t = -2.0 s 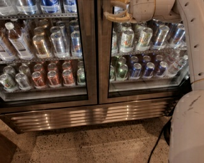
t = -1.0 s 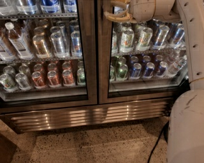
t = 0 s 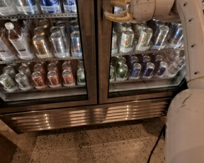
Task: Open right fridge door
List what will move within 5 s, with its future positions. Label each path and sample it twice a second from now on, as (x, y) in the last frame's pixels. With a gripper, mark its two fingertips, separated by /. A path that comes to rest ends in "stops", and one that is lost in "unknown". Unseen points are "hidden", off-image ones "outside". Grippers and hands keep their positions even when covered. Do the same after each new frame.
glass fridge door with steel frame: (151, 48) (151, 48) (151, 48) (151, 48) (151, 48) (150, 48) (149, 48) (147, 48) (145, 48) stops
robot gripper: (104, 13)/(106, 5) (104, 13)/(106, 5) (104, 13)/(106, 5) (104, 13)/(106, 5) (104, 12)/(105, 5) (103, 12)/(104, 5) (102, 12)/(103, 5) (99, 12)/(100, 5) (96, 12)/(97, 4) stops

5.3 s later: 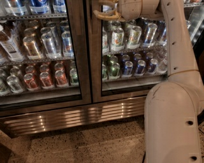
glass fridge door with steel frame: (144, 48) (143, 48) (141, 47) (140, 47) (138, 47) (138, 47) (136, 46) (135, 45) (134, 43) stops
robot gripper: (94, 12)/(95, 4) (92, 12)/(93, 4) (90, 12)/(92, 4) (89, 11)/(90, 4) (87, 11)/(89, 4) (86, 11)/(88, 4) (84, 11)/(86, 4) (83, 11)/(85, 3) (83, 9)/(86, 2) (83, 7)/(87, 2) (84, 7)/(88, 2)

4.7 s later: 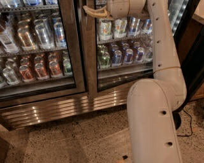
robot gripper: (84, 7)/(87, 2) (84, 7)/(88, 2) (86, 8)/(89, 2) (88, 9)/(90, 2) (87, 8)/(90, 2) (91, 15)/(92, 2) (99, 30)/(94, 1) (113, 26)/(111, 0) (128, 21)/(127, 0) (153, 16)/(155, 2) (178, 11)/(183, 4)

